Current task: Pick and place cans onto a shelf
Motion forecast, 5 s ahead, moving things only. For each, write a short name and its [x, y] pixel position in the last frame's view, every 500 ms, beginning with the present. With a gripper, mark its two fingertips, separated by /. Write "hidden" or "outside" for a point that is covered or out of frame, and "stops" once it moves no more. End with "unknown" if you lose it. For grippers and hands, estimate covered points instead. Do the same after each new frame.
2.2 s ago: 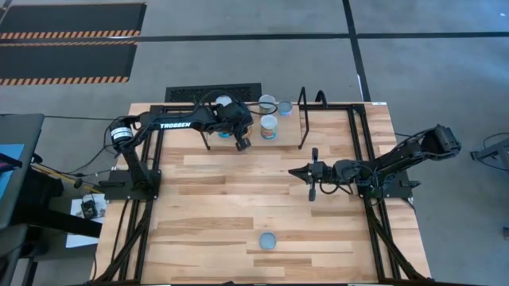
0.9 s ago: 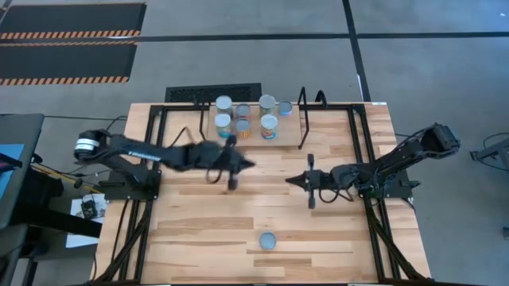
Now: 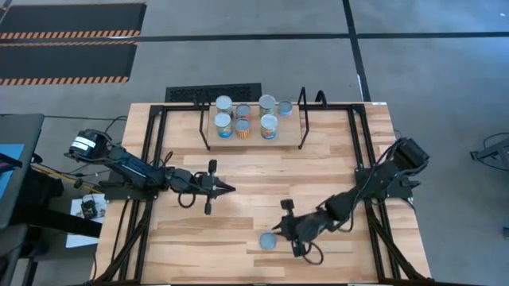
small orange can: [267, 241] [267, 241] [271, 223] [274, 212] hidden hidden [286, 128] stops
robot's right gripper: [273, 233]/[272, 229] [273, 252]/[270, 242] [271, 239]/[271, 238] [272, 189]/[272, 188] [277, 147]/[277, 147] [277, 141]/[277, 140] [277, 135]/[279, 132] [281, 141]/[281, 141] [281, 136]/[282, 135] [273, 149]/[273, 148] [272, 180]/[272, 180]

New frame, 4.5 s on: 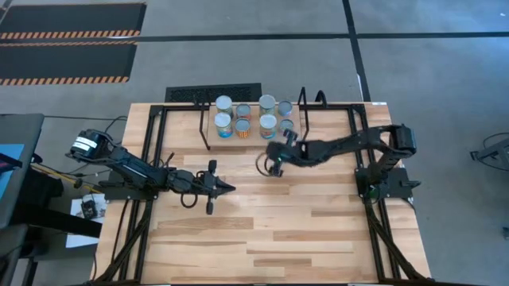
robot's left gripper: [236, 189]/[236, 189] [230, 188]/[230, 188] [225, 174]/[225, 174] [223, 167]/[223, 168] [210, 166]/[210, 166] [199, 163]/[199, 163] stops
robot's right gripper: [273, 149]/[273, 148] [272, 180]/[272, 180] [299, 171]/[299, 171] [311, 166]/[311, 166] [319, 160]/[319, 160] [319, 160]/[319, 160] [318, 152]/[318, 151] stops

